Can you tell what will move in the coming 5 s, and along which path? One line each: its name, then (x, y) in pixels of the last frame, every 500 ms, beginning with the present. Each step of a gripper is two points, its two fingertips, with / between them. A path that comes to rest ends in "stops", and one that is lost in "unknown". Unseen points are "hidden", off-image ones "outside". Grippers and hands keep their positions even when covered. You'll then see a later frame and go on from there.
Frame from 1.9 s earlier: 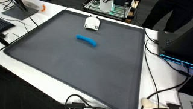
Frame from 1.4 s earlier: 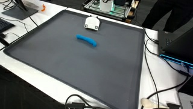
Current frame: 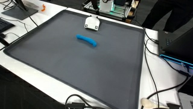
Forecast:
white dough cutter: (92, 23) (92, 23) (92, 23) (92, 23) (92, 23) (91, 24) (90, 23) (91, 24) (92, 24) (92, 26) (92, 32)
gripper: (98, 11)/(98, 15) (96, 13)/(96, 17) (95, 15)/(95, 20) (94, 17)/(93, 22) (94, 20)/(92, 24) (93, 23)/(93, 24) (92, 24)/(92, 24) (90, 21)/(90, 22) (93, 20)/(93, 20) (93, 27)/(94, 28) (93, 31)/(93, 31)

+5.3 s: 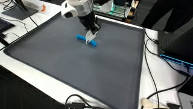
white dough cutter: (92, 35) (91, 38) (91, 39) (91, 40) (91, 41) (91, 41) (91, 42) (91, 41) (92, 39) (94, 37) (96, 33)
gripper: (93, 33)/(93, 33) (93, 35)/(93, 36) (92, 37)/(93, 37) (92, 38)/(93, 38) (92, 39)/(93, 39) (92, 39)/(93, 40) (92, 39)/(92, 40) (92, 39)/(93, 39) (94, 37)/(94, 37) (96, 35)/(96, 35) (98, 31)/(98, 32)

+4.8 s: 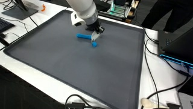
white dough cutter: (96, 35) (96, 31) (95, 28) (93, 29) (91, 32) (89, 35) (89, 37) (89, 38) (89, 38) (89, 37) (90, 36)
gripper: (97, 33)/(98, 33) (98, 29)/(98, 29) (96, 25)/(96, 25) (94, 26)/(94, 26) (92, 29)/(92, 29) (90, 32)/(91, 33) (90, 34)/(91, 34) (90, 35)/(91, 35) (90, 35)/(91, 36) (90, 34)/(91, 35) (91, 32)/(92, 32)

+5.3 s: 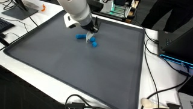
white dough cutter: (90, 35) (89, 33) (88, 31) (86, 31) (85, 32) (85, 34) (85, 35) (85, 36) (85, 36) (85, 35) (86, 35)
gripper: (91, 32)/(92, 32) (91, 30)/(91, 30) (90, 28)/(90, 28) (86, 28)/(87, 28) (86, 28)/(87, 29) (86, 30)/(86, 31) (86, 32)/(86, 32) (86, 33)/(87, 33) (86, 33)/(87, 33) (86, 32)/(87, 32) (87, 31)/(87, 31)

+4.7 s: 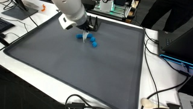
white dough cutter: (86, 35) (86, 35) (86, 35) (86, 35) (88, 33) (87, 32) (87, 31) (86, 30) (83, 32) (81, 34) (81, 35)
gripper: (86, 31)/(87, 31) (87, 31)/(88, 31) (87, 32)/(88, 32) (88, 32)/(88, 32) (89, 30)/(89, 30) (90, 30)/(91, 30) (90, 27)/(91, 27) (86, 26)/(87, 26) (83, 27)/(84, 27) (82, 30)/(82, 30) (82, 31)/(82, 31)

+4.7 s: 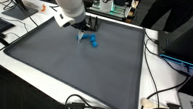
white dough cutter: (81, 35) (81, 35) (81, 36) (81, 34) (81, 33) (81, 32) (81, 34) (79, 35) (80, 32) (84, 25) (89, 19)
gripper: (82, 31)/(82, 31) (82, 31)/(82, 32) (82, 32)/(82, 32) (82, 30)/(82, 30) (82, 29)/(82, 29) (82, 28)/(82, 28) (82, 30)/(83, 30) (81, 32)/(81, 33) (79, 29)/(79, 29) (85, 22)/(85, 22) (91, 18)/(92, 18)

